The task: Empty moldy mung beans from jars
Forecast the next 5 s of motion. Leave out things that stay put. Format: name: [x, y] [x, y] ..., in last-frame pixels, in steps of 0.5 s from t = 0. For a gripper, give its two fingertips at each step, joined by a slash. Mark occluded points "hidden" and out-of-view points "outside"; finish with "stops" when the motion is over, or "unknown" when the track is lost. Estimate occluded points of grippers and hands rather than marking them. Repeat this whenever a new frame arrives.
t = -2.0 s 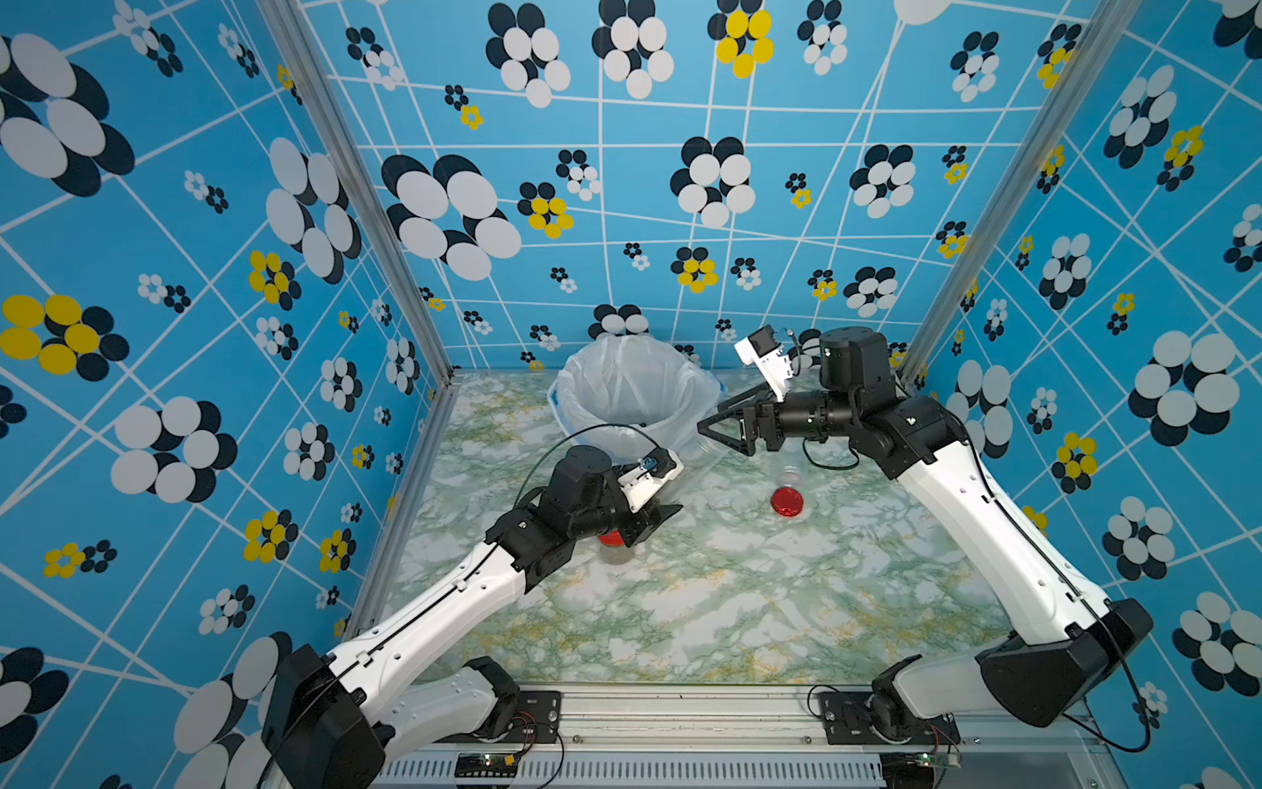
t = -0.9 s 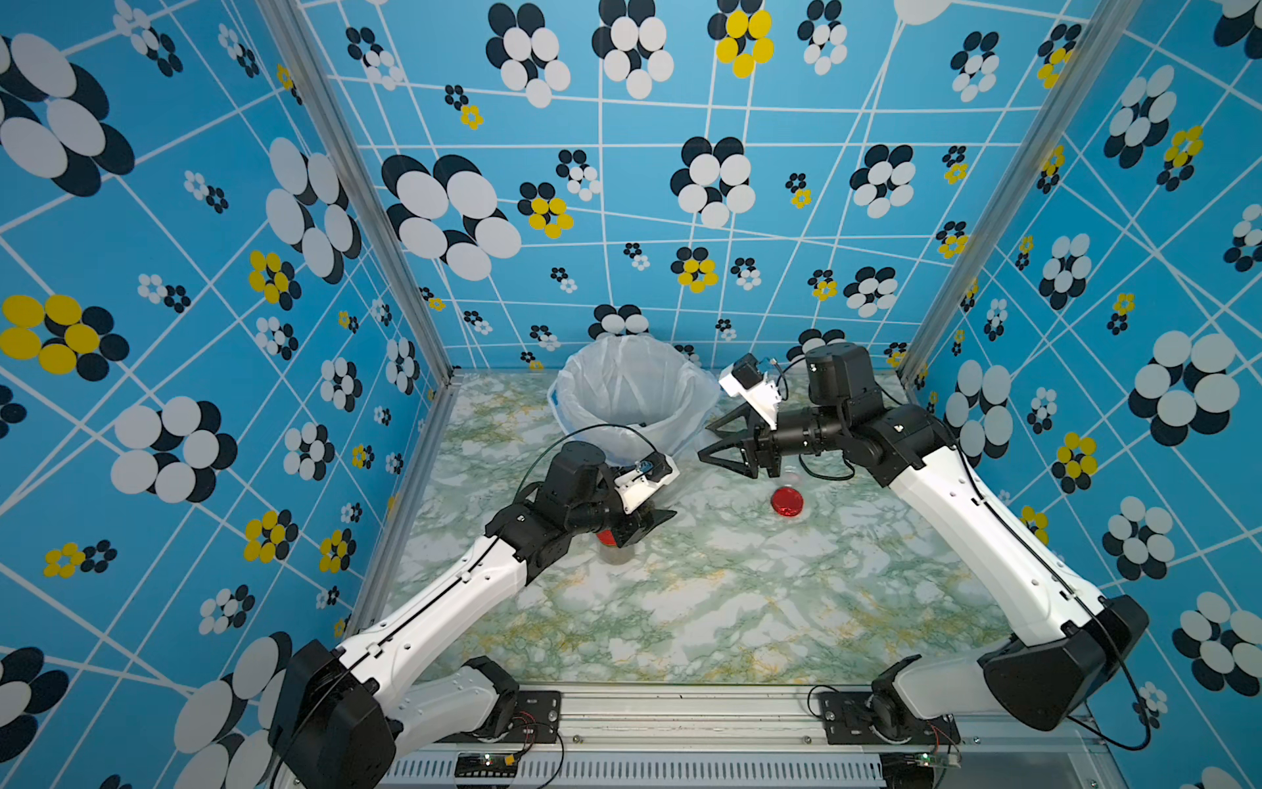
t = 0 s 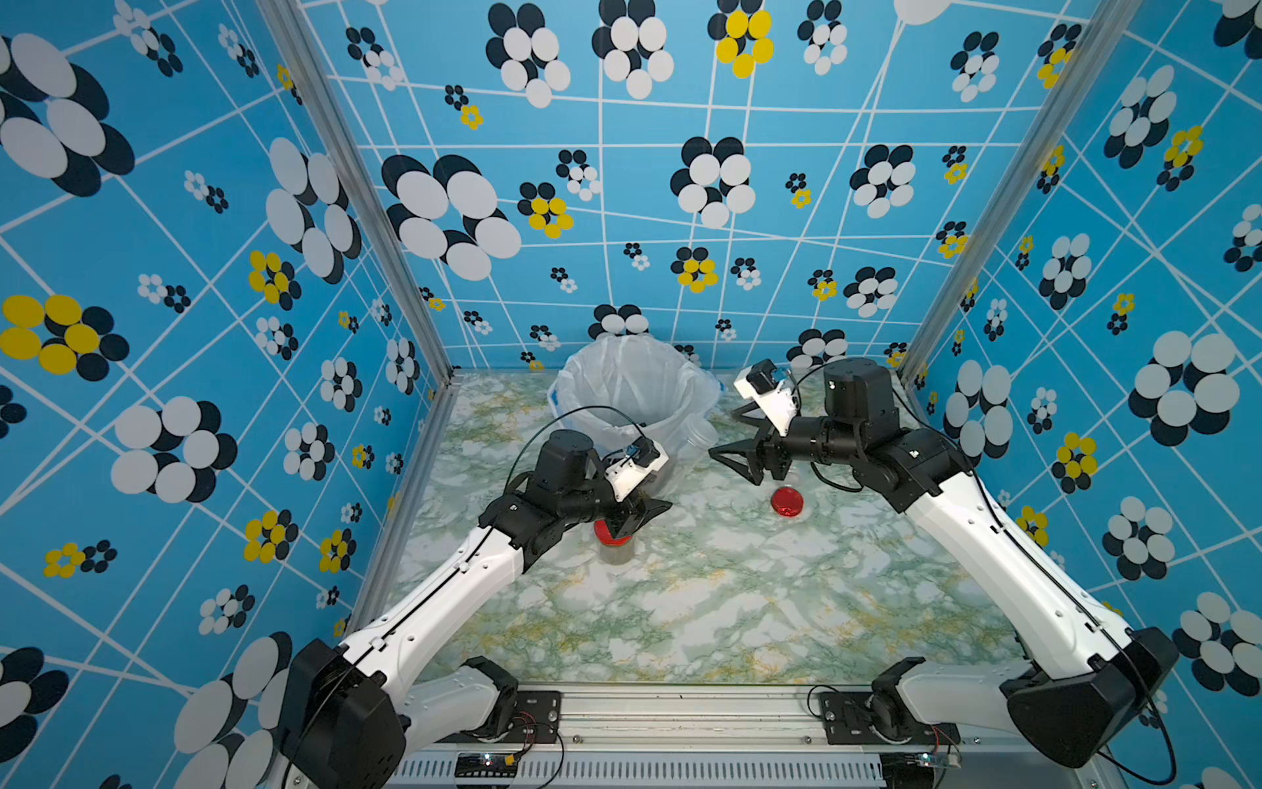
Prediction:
robot's left gripper: [657, 481]/[670, 505] [660, 480]/[677, 504] [655, 472]/[673, 495] [652, 471]/[669, 494] [664, 480]/[676, 506] [678, 488]/[684, 515] [677, 492]/[683, 519] [680, 492]/[686, 519] [671, 495]/[681, 520] [668, 491]/[681, 515] [665, 483]/[679, 507]
robot's right gripper: [710, 452]/[731, 417] [708, 413]/[737, 403] [692, 423]/[711, 419] [692, 423]/[707, 418] [705, 443]/[715, 427] [719, 463]/[727, 437] [722, 467]/[729, 439] [725, 465]/[728, 436] [724, 462]/[733, 412] [730, 410]/[767, 395] [714, 419]/[749, 416]

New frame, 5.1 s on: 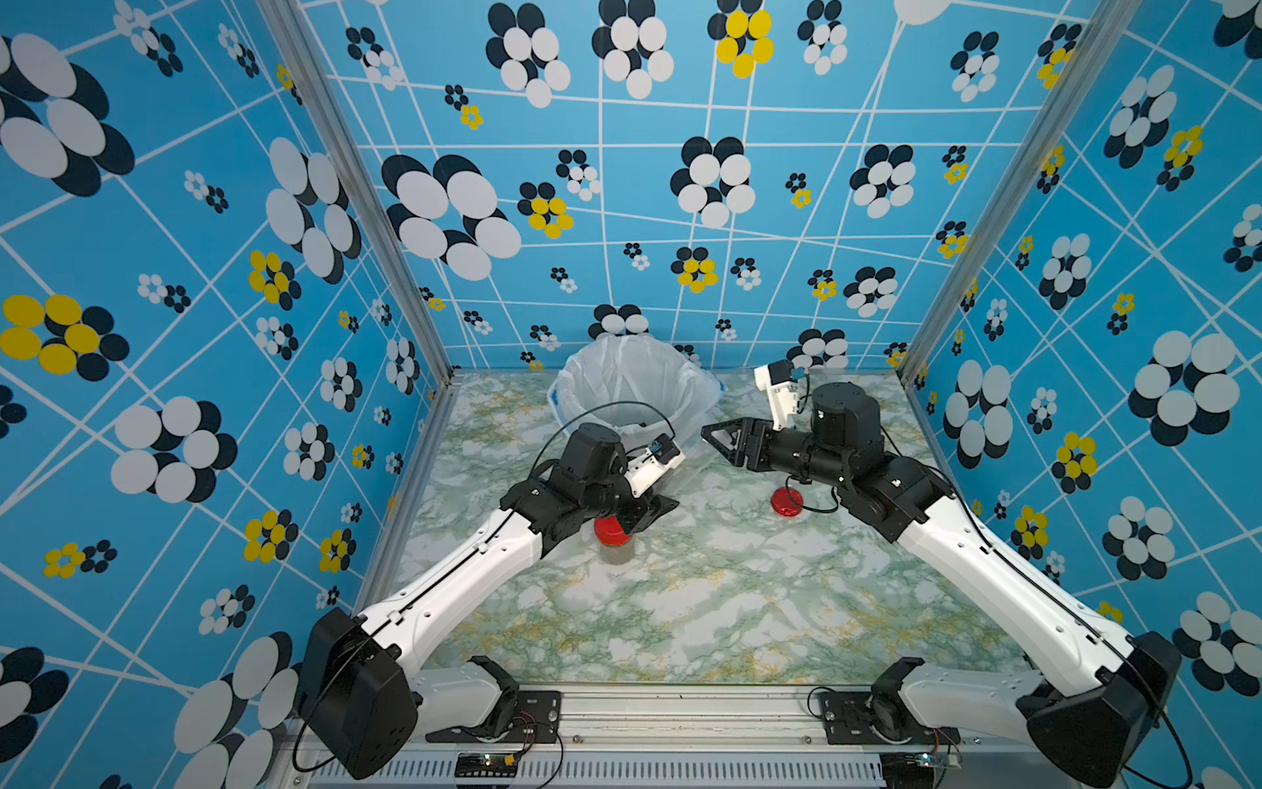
clear open jar: [696, 428] [700, 434] [703, 439] [706, 444] [709, 448] [713, 457] [712, 462] [710, 452] [710, 443] stops
robot's right gripper: [712, 423]/[747, 421] [703, 431]/[726, 433] [708, 434]/[726, 432] [717, 449]/[729, 434] [721, 464]/[728, 441] [729, 479]/[727, 450] [728, 480]/[727, 438] [727, 449]/[751, 434] [728, 446]/[749, 450] [727, 428]/[746, 435] [742, 437]/[759, 445]

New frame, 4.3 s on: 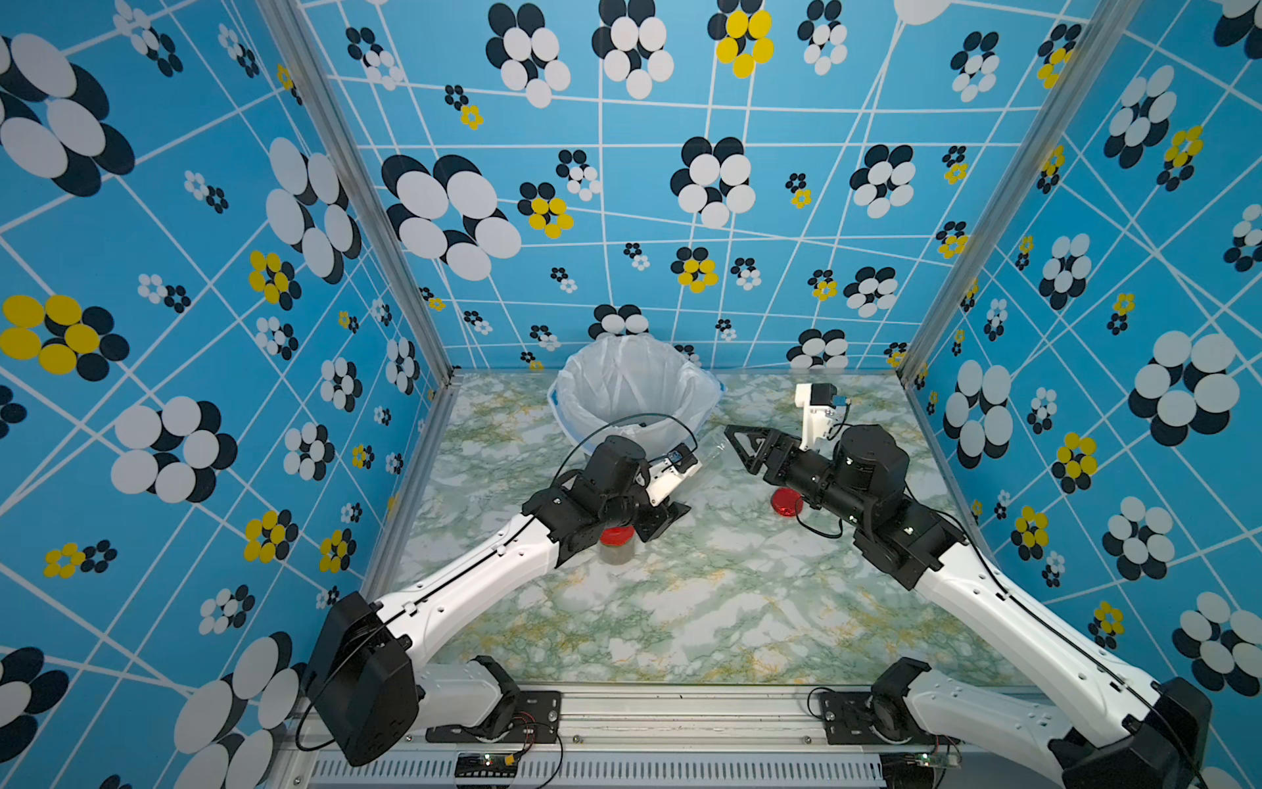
clear open jar: [710, 438] [710, 436] [710, 433] [697, 414] [656, 385] [625, 379] [616, 372] hidden hidden hidden hidden
robot's left gripper: [672, 486]/[688, 510] [672, 479]/[689, 502] [674, 481]/[691, 503] [668, 466]/[689, 487] [604, 445]/[631, 460] [593, 445]/[621, 459] [566, 428]/[593, 445] [558, 409]/[582, 430] [554, 395]/[571, 420] stops
robot's right gripper: [727, 429]/[747, 436] [729, 428]/[745, 435] [768, 448]/[786, 458] [778, 472]/[804, 482] [767, 487]/[805, 495] stops

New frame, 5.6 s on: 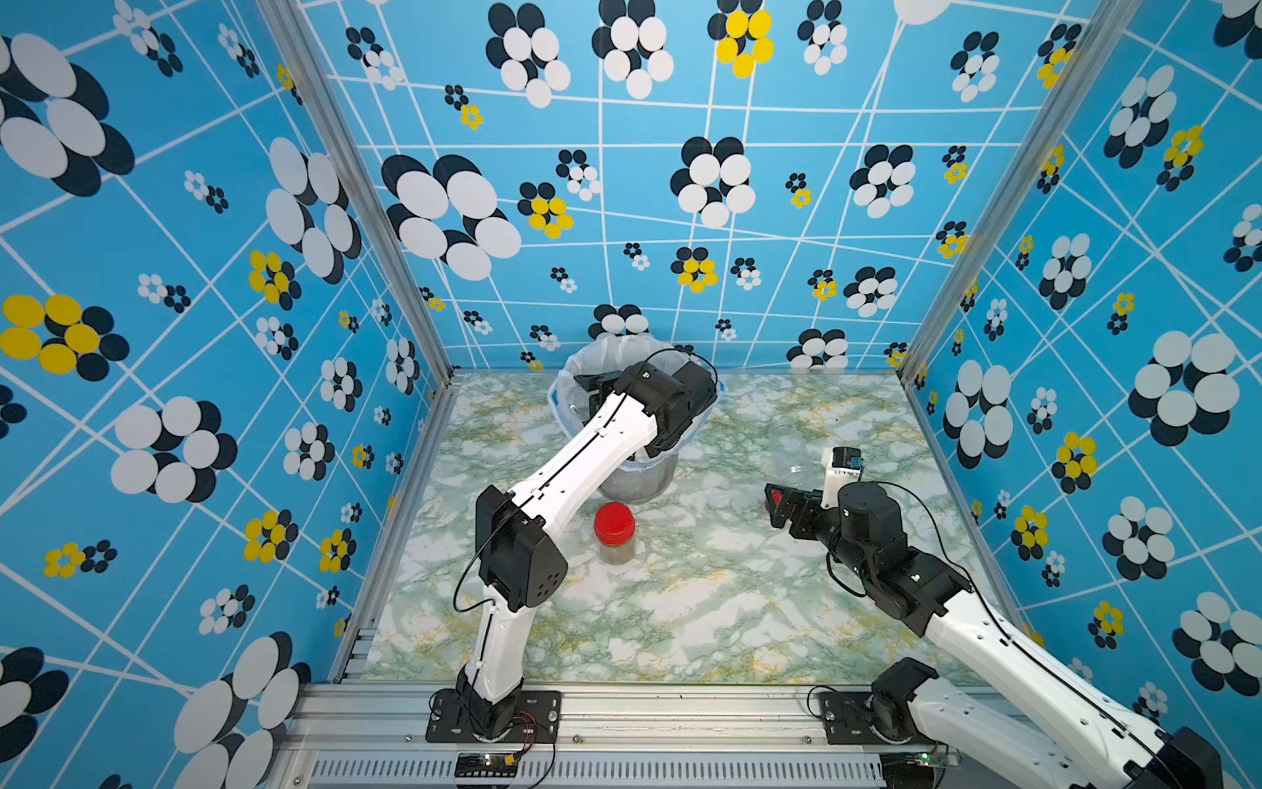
robot's left gripper: [578, 379]/[579, 408] [567, 377]/[569, 405] [560, 384]/[564, 412] [563, 386]/[567, 414] [559, 386]/[566, 418] [560, 395]/[567, 415] [573, 401]/[584, 421] [580, 400]/[595, 418] [578, 409]/[595, 426] [583, 407]/[601, 422] [587, 413]/[606, 425]

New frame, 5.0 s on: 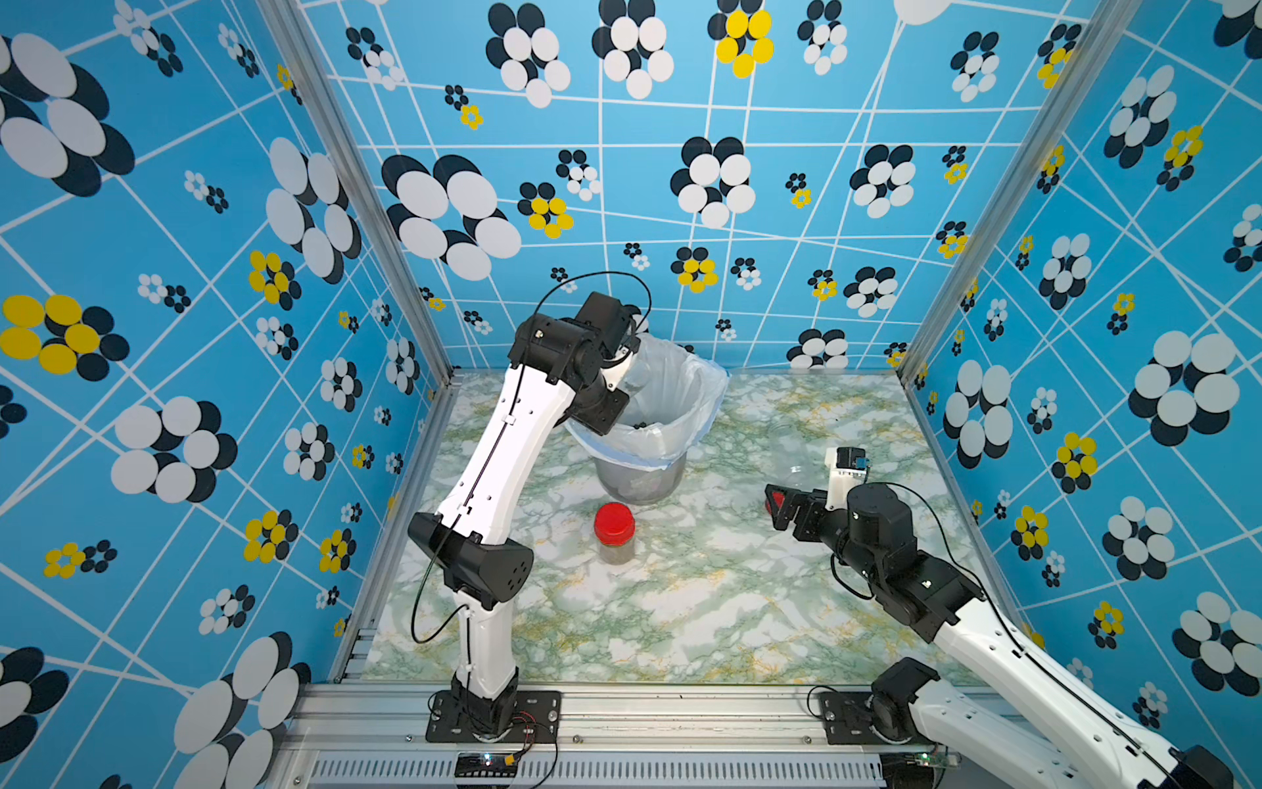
clear open jar: [641, 365] [647, 366] [651, 367] [652, 366] [650, 364] [649, 363] [647, 354] [645, 345] [643, 335] stops
robot's left gripper: [588, 412]/[608, 424] [598, 416]/[618, 428] [605, 410]/[627, 423] [604, 410]/[625, 423] [598, 398]/[619, 412] [605, 407]/[626, 421] [596, 405]/[620, 422] [600, 390]/[623, 406] [608, 374]/[632, 388] stops
robot's right gripper: [768, 488]/[812, 493] [744, 408]/[766, 410] [693, 360]/[698, 360] [647, 370]/[650, 370] [652, 377]/[654, 377] [646, 363]/[648, 362] [642, 367]/[643, 366] [642, 373]/[643, 373] [678, 381]/[712, 378] [714, 395]/[753, 391] [714, 396]/[755, 398]

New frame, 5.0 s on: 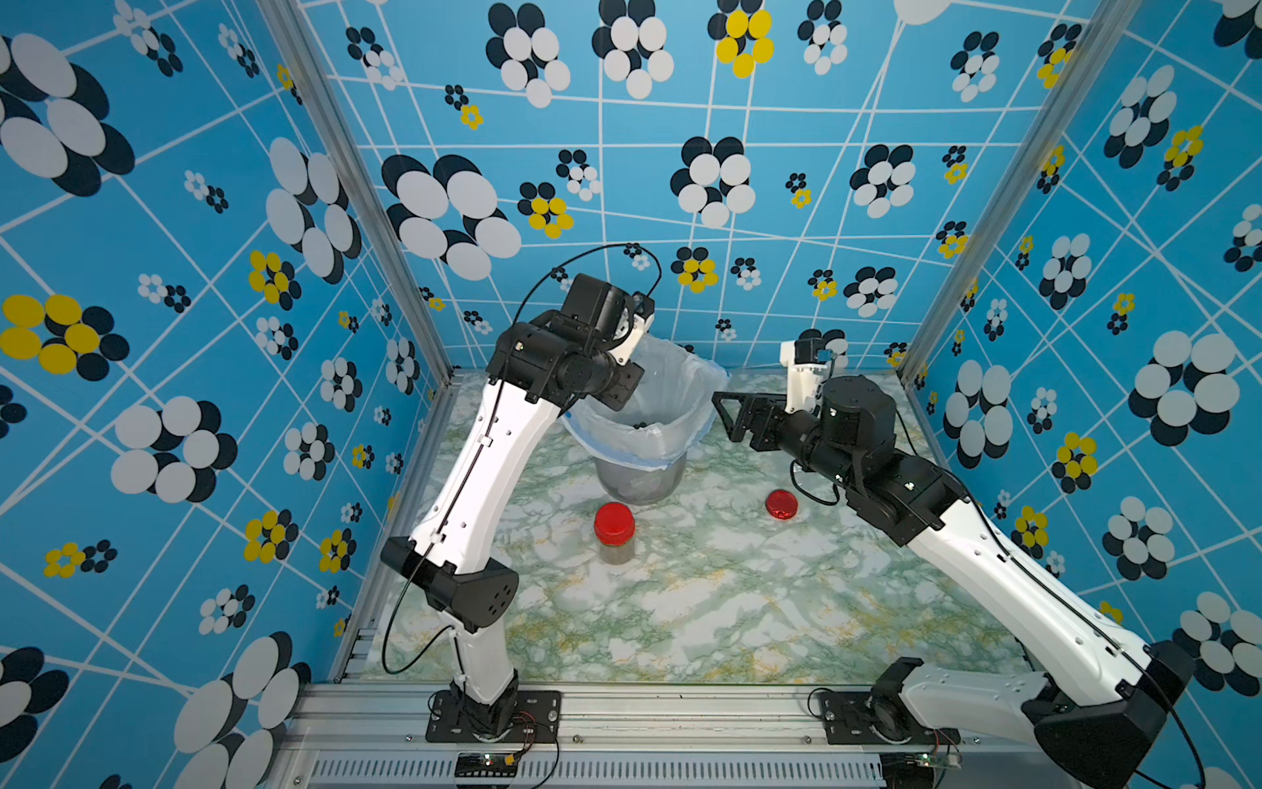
clear open jar: [645, 329] [665, 344] [686, 354] [716, 351] [733, 344] [731, 360] [766, 371] [762, 429] [749, 469] [743, 456] [745, 458]
robot's left gripper: [608, 370]/[632, 385] [612, 379]/[638, 395] [648, 375]/[674, 392] [673, 377]/[699, 396] [680, 385]/[707, 405] [674, 396]/[713, 430] [649, 405]/[693, 441] [594, 444]/[642, 480] [588, 489]/[634, 522] [583, 492]/[630, 525] [585, 504]/[632, 539]
robot's right gripper: [714, 396]/[755, 398] [717, 391]/[752, 403] [700, 363]/[715, 386] [692, 344]/[693, 371] [697, 338]/[694, 354] [690, 363]/[702, 370] [733, 375]/[755, 374] [741, 436]/[768, 430] [725, 455]/[754, 451] [721, 442]/[747, 441] [710, 456]/[742, 446]

